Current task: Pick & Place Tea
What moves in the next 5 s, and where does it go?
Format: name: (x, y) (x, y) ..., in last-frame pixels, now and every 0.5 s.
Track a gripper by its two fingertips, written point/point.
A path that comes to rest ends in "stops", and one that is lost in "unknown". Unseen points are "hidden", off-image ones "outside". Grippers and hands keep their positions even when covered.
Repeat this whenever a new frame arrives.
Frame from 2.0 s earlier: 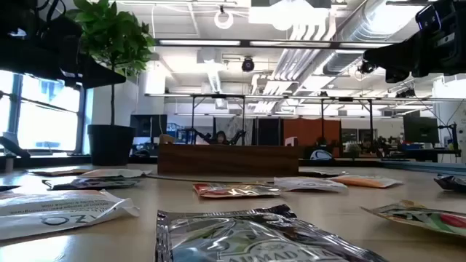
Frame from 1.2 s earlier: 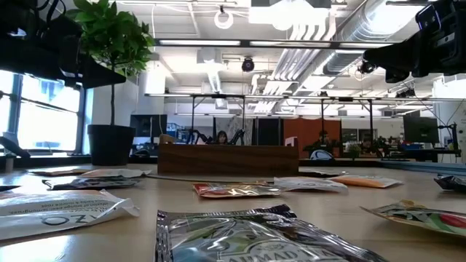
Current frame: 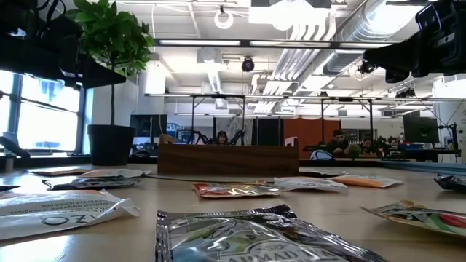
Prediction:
robot's left gripper: (126, 82)/(126, 82) (126, 82)/(126, 82) (126, 82)/(126, 82) (126, 82)/(126, 82) (127, 80)/(127, 80) (127, 76)/(127, 76) (128, 65)/(128, 62) (128, 57)/(128, 51) stops
robot's right gripper: (365, 55)/(365, 55) (365, 55)/(365, 55) (365, 55)/(365, 55) (358, 65)/(358, 65) (360, 51)/(360, 51) (362, 40)/(362, 40) (351, 53)/(351, 54) (340, 101)/(340, 105) (331, 146)/(333, 148) (328, 179)/(331, 179) (329, 178)/(329, 178)

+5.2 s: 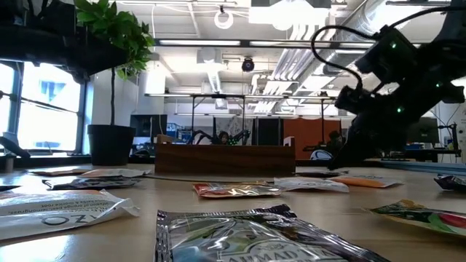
black and green tea packet: (320, 174) (319, 174) (318, 174) (318, 170) (318, 163) (279, 124) (267, 135) (266, 146) stops
orange and white tea packet: (365, 181) (365, 181) (365, 181) (370, 182) (377, 183) stops
robot's right gripper: (329, 168)/(329, 168) (343, 171)/(343, 170) (346, 179)/(348, 181) (342, 180)/(343, 180) (326, 149)/(327, 149) (288, 89)/(288, 89) (274, 123)/(274, 123) (277, 132)/(277, 131) (278, 113)/(278, 112) (355, 111)/(351, 115) outside

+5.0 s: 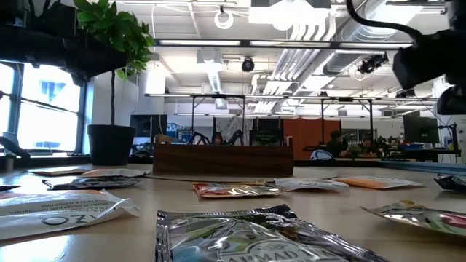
black foil tea packet: (455, 183) (455, 183) (455, 183) (452, 181) (435, 173) (430, 177) (425, 181) (413, 181) (401, 180) stops
orange and white tea packet: (377, 183) (377, 183) (377, 183) (377, 183) (377, 183) (377, 183) (376, 183) (371, 182) (364, 182) stops
robot's right gripper: outside outside outside outside (416, 148)/(415, 148) (385, 140)/(384, 140) (400, 166)/(385, 167) (396, 188)/(385, 187) (390, 187)/(389, 187) (372, 146)/(372, 146) (362, 139)/(354, 142)

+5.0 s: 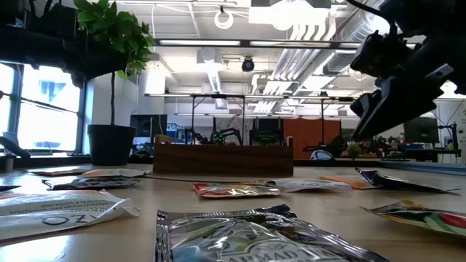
black foil tea packet: (404, 181) (401, 177) (398, 173) (342, 132) (282, 101) (262, 134) (261, 137) (263, 144) stops
robot's right gripper: (362, 139)/(354, 142) (372, 182)/(357, 182) (367, 189)/(364, 188) (325, 134)/(325, 134) (269, 91)/(269, 91) (256, 117)/(256, 117) (253, 121)/(256, 120) (254, 104)/(260, 101) (248, 122)/(252, 121) (262, 133)/(262, 133) (263, 159)/(263, 159)

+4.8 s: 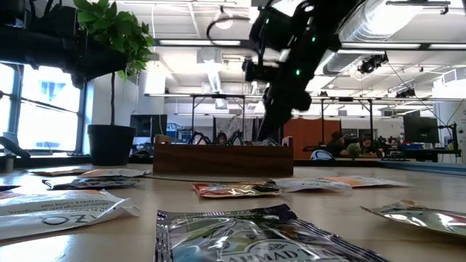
black foil tea packet: (91, 183) (91, 183) (91, 183) (91, 183) (91, 183) (91, 183) (91, 183) (91, 183) (91, 183) (91, 183) (146, 181)
wooden tea box: (223, 159) (228, 159) (228, 159) (230, 159) (234, 159) stops
robot's left gripper: (127, 64)/(128, 58) (127, 65)/(128, 58) (127, 64)/(128, 58) (127, 64)/(128, 58) (127, 65)/(128, 58) (127, 64)/(128, 58) (128, 48)/(127, 39) (150, 44)/(147, 38) (148, 87)/(137, 79) (114, 167)/(93, 166) (171, 171)/(166, 172)
robot's right gripper: (261, 143)/(261, 143) (266, 153)/(266, 153) (272, 152)/(272, 152) (273, 155)/(273, 155) (268, 150)/(268, 150) (267, 138)/(267, 138) (276, 115)/(276, 115) (272, 83)/(272, 83) (255, 71)/(255, 71) (254, 67)/(254, 67) (254, 68)/(253, 68)

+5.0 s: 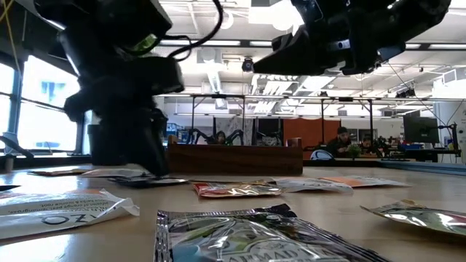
black foil tea packet: (146, 181) (150, 181) (153, 180) (159, 180) (164, 180) (169, 180) (173, 177) (173, 173) (250, 174) (267, 175) (267, 175)
wooden tea box: (234, 159) (234, 159) (234, 159) (237, 159) (239, 159) (244, 159) stops
robot's left gripper: (171, 171)/(166, 172) (181, 155)/(176, 154) (176, 165)/(166, 165) (171, 185)/(158, 189) (173, 186)/(165, 187) (175, 185)/(170, 185) (174, 184)/(174, 184) (187, 163)/(187, 163) (254, 80)/(254, 80) (275, 88)/(276, 86) (257, 160)/(259, 162)
robot's right gripper: (254, 68)/(253, 68) (253, 72)/(253, 72) (191, 107)/(191, 107) (173, 169)/(173, 169) (190, 186)/(190, 186) (191, 186)/(191, 186) (192, 180)/(192, 180) (261, 100)/(261, 100) (316, 48)/(316, 48) (324, 64)/(324, 64) (306, 114)/(306, 114)

